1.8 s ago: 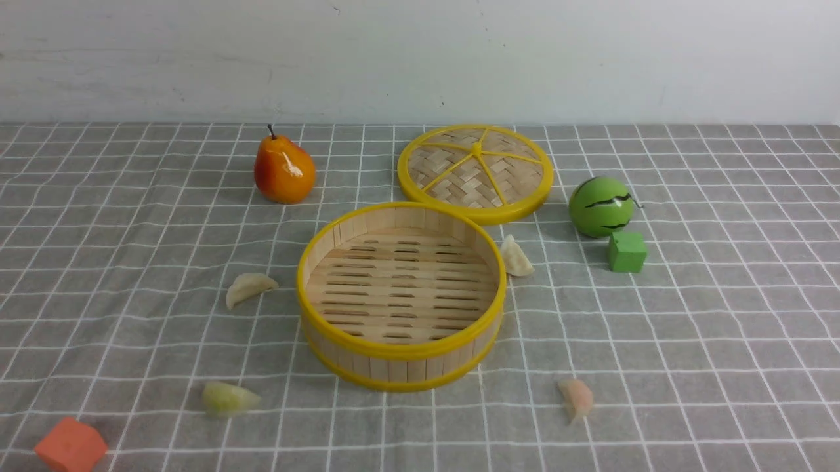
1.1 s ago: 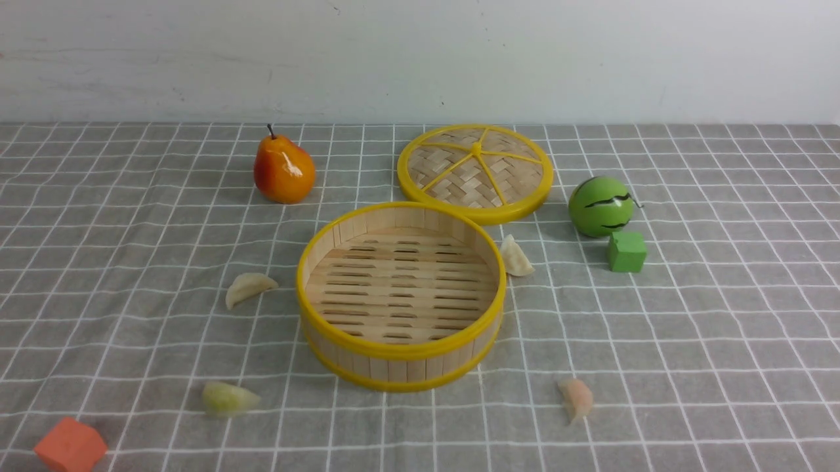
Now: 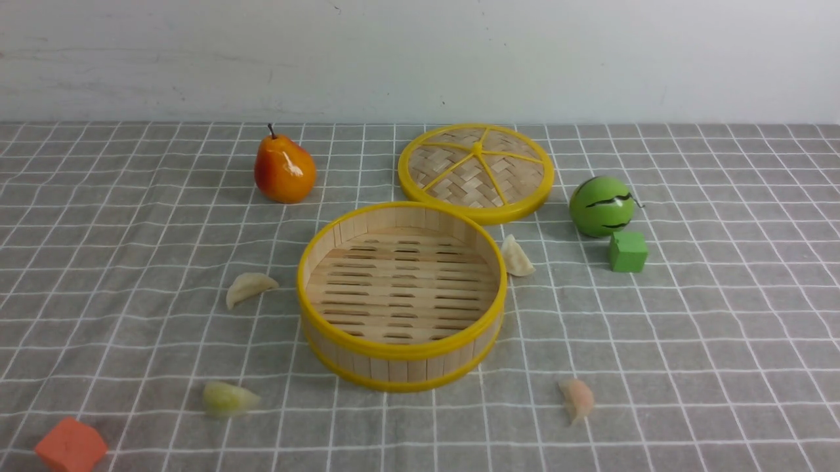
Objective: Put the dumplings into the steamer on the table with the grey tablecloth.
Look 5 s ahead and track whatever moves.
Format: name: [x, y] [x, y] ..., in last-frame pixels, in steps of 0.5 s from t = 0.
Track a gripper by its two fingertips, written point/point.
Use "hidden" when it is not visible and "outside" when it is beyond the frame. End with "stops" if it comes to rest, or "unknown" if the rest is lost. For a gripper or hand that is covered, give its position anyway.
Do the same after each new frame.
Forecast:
cream dumpling: [249, 288] [249, 288] [249, 288] [249, 288] [260, 243] [293, 224] [336, 242] [370, 257] [370, 257] [370, 257] hidden
pale green dumpling: [230, 399] [230, 399] [230, 399] [230, 399] [230, 399] [230, 399] [230, 399] [230, 399] [234, 399] [234, 382] [306, 340]
robot's left gripper: outside outside [167, 211]/[167, 211] [217, 264]/[258, 268] [231, 287]/[246, 288] [365, 241]/[381, 239] [290, 217]/[346, 215] [207, 368]/[263, 367] [213, 394]/[262, 384] [225, 367]/[251, 367] [342, 247]/[366, 249]
robot's right gripper: outside outside [833, 406]/[835, 405] [777, 398]/[780, 397] [767, 399]/[772, 399] [763, 394]/[767, 394] [749, 394]/[754, 394] [741, 405]/[748, 405] [737, 405]/[745, 405] [736, 406]/[745, 406] [735, 397]/[745, 397]

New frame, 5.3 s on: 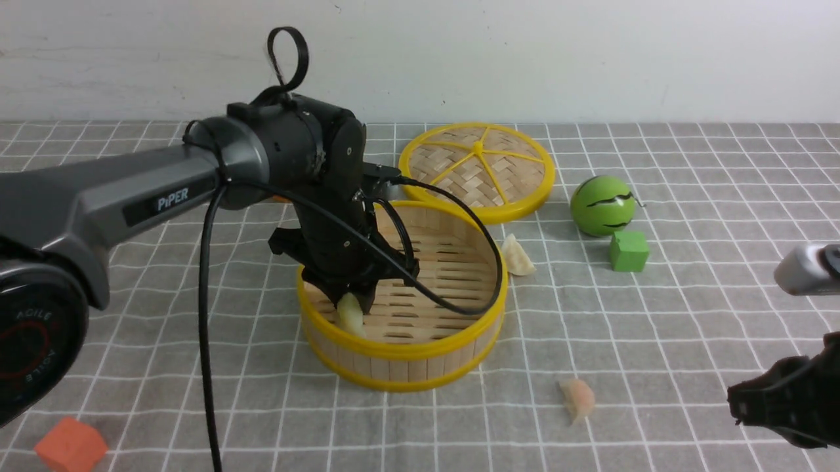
white dumpling: [516, 258] [516, 258] [517, 259] [522, 258] [482, 249] [416, 262] stops
pink dumpling: [576, 399] [576, 399] [576, 399] [576, 399] [576, 399] [576, 399] [576, 399] [575, 378] [572, 346] hidden [404, 315]
robot's left gripper: [350, 298]/[373, 304] [326, 208]/[390, 214] [207, 257]/[232, 261] outside outside outside outside outside outside outside outside
robot's right gripper: [730, 402]/[742, 400] [584, 302]/[615, 293] [501, 248]/[527, 240] [509, 270]/[527, 265] [455, 191]/[473, 187] [400, 262]/[433, 243] [545, 258]/[587, 238] [572, 410]/[595, 401] [535, 294]/[550, 289] [418, 328]/[431, 321] [531, 151]/[567, 136]

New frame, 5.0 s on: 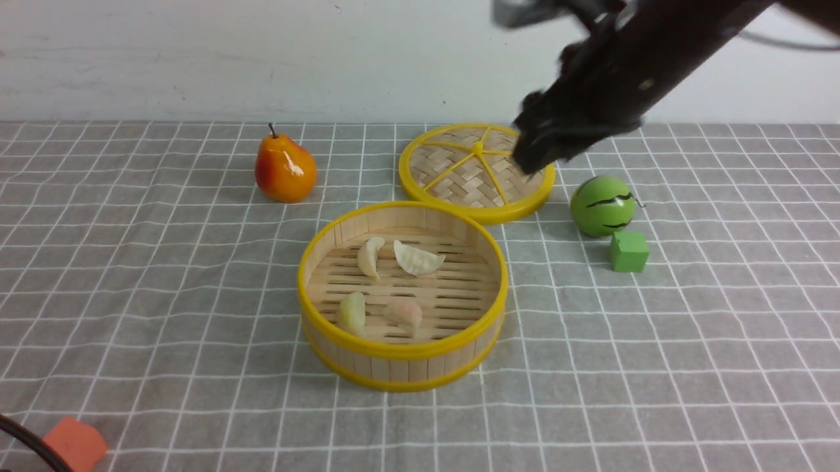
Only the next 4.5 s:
robot's right gripper: [531, 151]/[567, 136] outside outside outside outside outside stops

